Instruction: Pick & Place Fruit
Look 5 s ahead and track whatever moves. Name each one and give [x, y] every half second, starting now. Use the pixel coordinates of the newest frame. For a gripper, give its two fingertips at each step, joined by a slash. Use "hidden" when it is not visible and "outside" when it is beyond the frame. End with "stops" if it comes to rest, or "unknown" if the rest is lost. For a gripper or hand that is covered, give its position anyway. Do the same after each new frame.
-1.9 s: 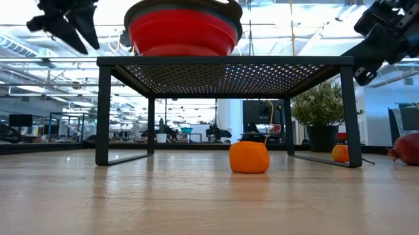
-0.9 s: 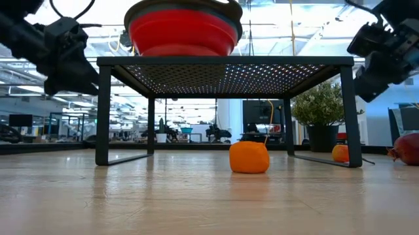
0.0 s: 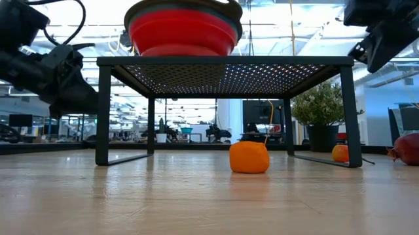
robot's left gripper: [107, 110]/[109, 101] [109, 110]/[111, 103] [109, 110]/[111, 103] [109, 109]/[111, 104] [119, 83]/[119, 79] [115, 73]/[114, 68] [104, 73]/[102, 69] [101, 80]/[100, 76] stops
robot's right gripper: [369, 70]/[369, 70] [395, 87]/[392, 88] outside/[404, 87] outside/[399, 96] outside/[397, 98] outside/[395, 98] [412, 85]/[380, 100] [418, 108]/[385, 122] outside/[387, 138] outside/[395, 160] outside/[394, 164]

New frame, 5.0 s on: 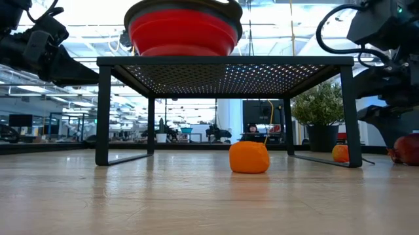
dark red pomegranate: [410, 149] [407, 149] [405, 117] [396, 73] [399, 71] [411, 32] hidden hidden hidden hidden hidden
robot's right gripper: outside/[394, 164] outside/[398, 163] outside/[395, 131] [414, 77]/[386, 89] [417, 73]/[389, 85] outside outside outside outside outside outside

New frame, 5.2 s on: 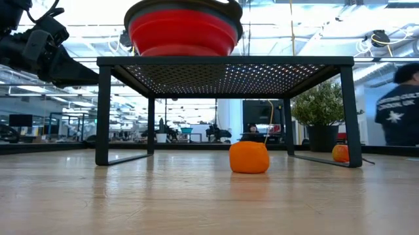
robot's left gripper: [101, 81]/[100, 77] [101, 81]/[100, 77] [101, 81]/[100, 77] [101, 81]/[100, 77] [101, 81]/[100, 77] [101, 81]/[99, 78] [100, 85]/[98, 82] [100, 85]/[98, 83] [100, 85]/[98, 84] [100, 85]/[98, 83] [106, 41]/[105, 30]
robot's right gripper: outside outside outside outside outside outside outside outside/[185, 5] outside/[175, 16] stops

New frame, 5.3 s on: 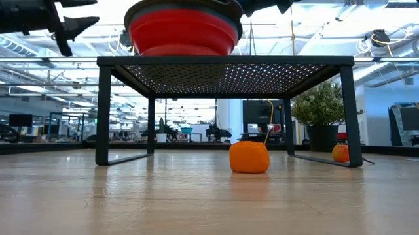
robot's left gripper: [99, 16]/outside [108, 8]/outside outside outside outside outside outside outside outside stops
robot's right gripper: outside/[174, 14] outside/[172, 6] outside outside outside outside outside outside outside outside outside

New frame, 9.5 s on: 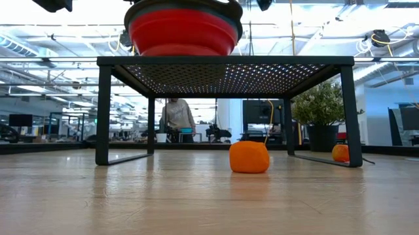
robot's left gripper: outside outside outside outside outside outside outside outside [195, 21]/[203, 6] [174, 37]/[181, 27] [172, 41]/[179, 34]
robot's right gripper: outside outside outside [305, 3]/[305, 3] [313, 14]/[313, 14] [313, 26]/[313, 26] stops

